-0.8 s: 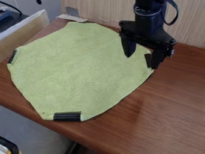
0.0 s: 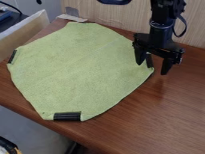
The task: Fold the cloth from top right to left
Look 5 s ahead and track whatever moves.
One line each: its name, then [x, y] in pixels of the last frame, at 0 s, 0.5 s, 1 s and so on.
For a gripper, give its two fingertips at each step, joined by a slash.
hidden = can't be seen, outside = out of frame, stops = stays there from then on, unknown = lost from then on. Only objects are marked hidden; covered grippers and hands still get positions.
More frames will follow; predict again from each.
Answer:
green cloth with black taped corners: [78, 69] [78, 69] [79, 69] [82, 69] [82, 69] [78, 70] [73, 72] stops
black robot gripper: [139, 65]/[163, 75] [139, 68]/[161, 78] [141, 69]/[152, 72] [144, 68]/[152, 70] [145, 56]/[151, 59] [123, 45]/[130, 48] [93, 46]/[100, 48] [80, 56]/[88, 58] [73, 64]/[83, 66] [69, 49]/[88, 53] [67, 40]/[91, 46]

